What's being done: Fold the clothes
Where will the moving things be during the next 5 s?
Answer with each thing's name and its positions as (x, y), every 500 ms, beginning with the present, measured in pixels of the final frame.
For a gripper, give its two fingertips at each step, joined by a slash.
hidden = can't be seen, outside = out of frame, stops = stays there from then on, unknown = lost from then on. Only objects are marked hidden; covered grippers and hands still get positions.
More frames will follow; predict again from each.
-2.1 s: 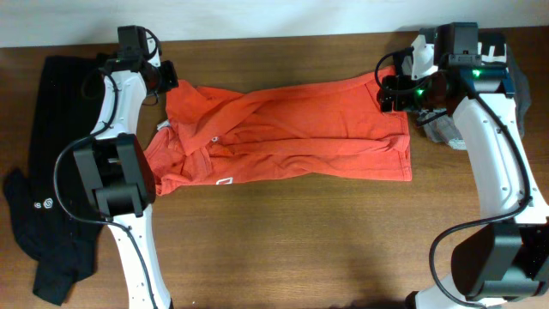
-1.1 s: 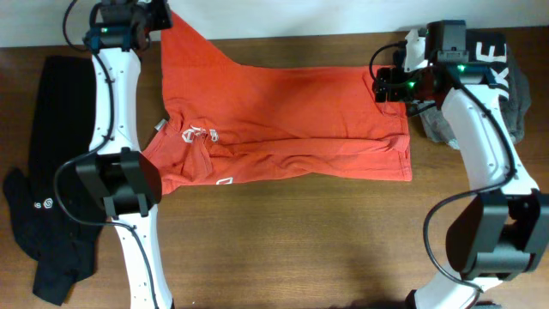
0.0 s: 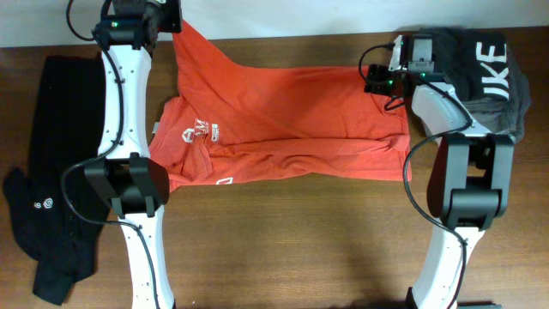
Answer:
red t-shirt: (276, 118) (276, 119) (276, 119) (276, 119) (276, 117) (276, 115) (275, 123) (274, 132) (274, 136) (275, 138) (275, 142)
robot's left gripper: (168, 7)/(168, 7) (169, 13)/(169, 13) (169, 15)/(169, 15) (169, 16)/(169, 16) (169, 16)/(169, 16) (171, 27)/(171, 27) (173, 64)/(173, 64) (167, 79)/(167, 79) (153, 83)/(153, 83) (149, 90)/(149, 90) (149, 104)/(149, 104)
robot's right gripper: (367, 77)/(394, 81) (369, 79)/(393, 85) (374, 73)/(397, 79) (387, 74)/(391, 75) (394, 59)/(394, 59) (402, 59)/(403, 60) (402, 89)/(402, 89) (413, 99)/(413, 99) (412, 100)/(413, 100) (424, 105)/(424, 105) (422, 108)/(423, 108)

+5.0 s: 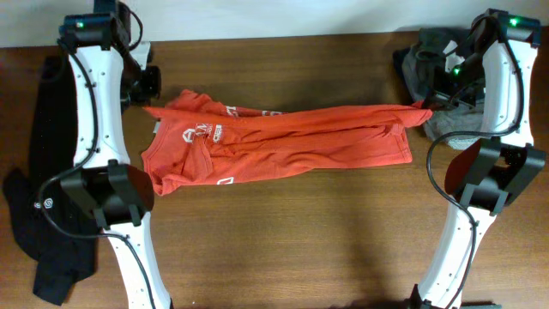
red t-shirt: (275, 142) (274, 143) (274, 145) (274, 145) (274, 145) (281, 144) (288, 143) (296, 142) (275, 143) (261, 143) (260, 143)
robot's left gripper: (149, 104)/(149, 104) (154, 130)/(156, 130) (147, 129)/(159, 128) (137, 119)/(166, 116) (127, 104)/(167, 100) (119, 102)/(159, 98) (96, 112)/(137, 104) (91, 114)/(132, 104) stops
robot's right gripper: (422, 108)/(423, 108) (423, 109)/(423, 109) (419, 128)/(419, 128) (409, 126)/(432, 133) (392, 142)/(411, 145) (395, 142)/(406, 144) (402, 144)/(403, 144) (424, 112)/(425, 112) (345, 111)/(345, 111) (297, 118)/(297, 118) (277, 128)/(300, 123)

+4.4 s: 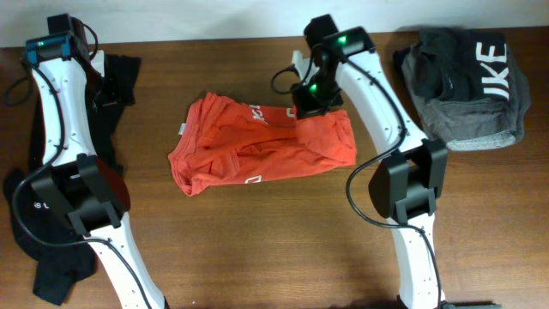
red t-shirt: (261, 143) (260, 143) (260, 143) (260, 143) (260, 143) (260, 143) (260, 143) (260, 143) (260, 143) (253, 144) (237, 142)
robot's left gripper: (90, 113)/(132, 104) (90, 113)/(132, 104) (116, 109)/(153, 101) (164, 123)/(194, 122) (173, 133)/(194, 138) (177, 129)/(193, 135) (178, 129)/(194, 135) (182, 130)/(197, 135) (183, 131)/(193, 135) (185, 136)/(185, 136) (157, 126)/(157, 126)
robot's right gripper: (300, 116)/(300, 116) (279, 126)/(301, 121) (297, 116)/(324, 111) (334, 107)/(364, 104) (336, 105)/(362, 103) (336, 105)/(361, 103) (337, 105)/(361, 103) (337, 105)/(361, 103) (337, 105)/(362, 103) (338, 105)/(363, 103) (340, 106)/(340, 106)

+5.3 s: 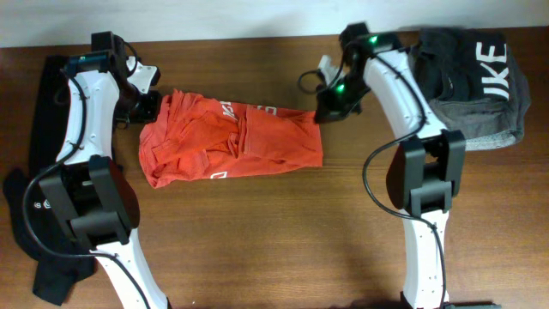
red t-shirt: (227, 138) (230, 136) (250, 134) (268, 140) stops
robot's left gripper: (154, 119)/(154, 119) (165, 110)/(165, 110) (249, 95)/(249, 95) (280, 103)/(280, 103) (281, 110)/(281, 110) (272, 84)/(307, 102) (134, 39)/(180, 37) (78, 53)/(126, 43) (74, 60)/(123, 49) stops
robot's right gripper: (313, 123)/(313, 123) (299, 152)/(299, 152) (299, 152)/(299, 152) (300, 151)/(300, 151) (334, 75)/(334, 75) (373, 58)/(373, 58) (295, 78)/(309, 75) (227, 107)/(252, 101) (225, 108)/(244, 105) (237, 115)/(243, 113) (264, 118)/(264, 118)

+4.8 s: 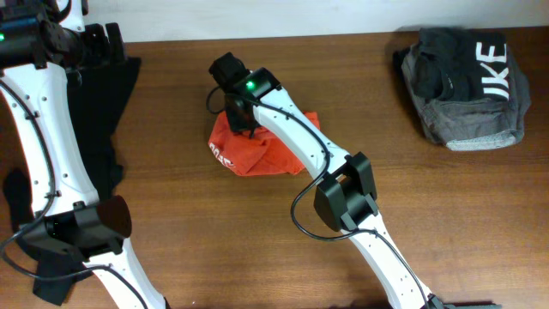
red t-shirt: (266, 138) (274, 136) (277, 136) (282, 141) (285, 143) (285, 143) (285, 143) (289, 142) (305, 139) stops
robot's right gripper: (249, 119)/(249, 119) (299, 112)/(299, 112) (311, 135)/(311, 135) (330, 152)/(333, 152) (306, 133)/(329, 131) (298, 125)/(319, 118) (309, 126)/(314, 123) (326, 117)/(326, 117) (339, 117)/(356, 115) (314, 102)/(328, 92) (298, 108)/(309, 97)

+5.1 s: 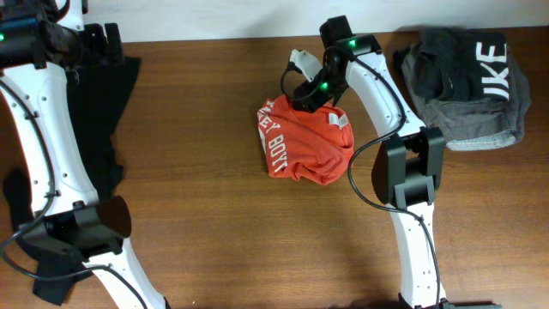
red t-shirt: (305, 139) (305, 139) (305, 139) (304, 142) (304, 142) (304, 142) (304, 142) (304, 142) (306, 144) (319, 142) (326, 141)
robot's left gripper: (71, 58)/(120, 50) (77, 64)/(125, 56) (80, 67)/(127, 60) stops
robot's right gripper: (293, 107)/(304, 99) (277, 109)/(284, 105) (300, 118)/(307, 116) (294, 126)/(301, 125) (288, 120)/(297, 118) (285, 110)/(294, 107) (286, 115)/(294, 112) (282, 116)/(289, 111) (280, 129)/(282, 127) (314, 109)/(319, 108) (315, 105)/(322, 104)

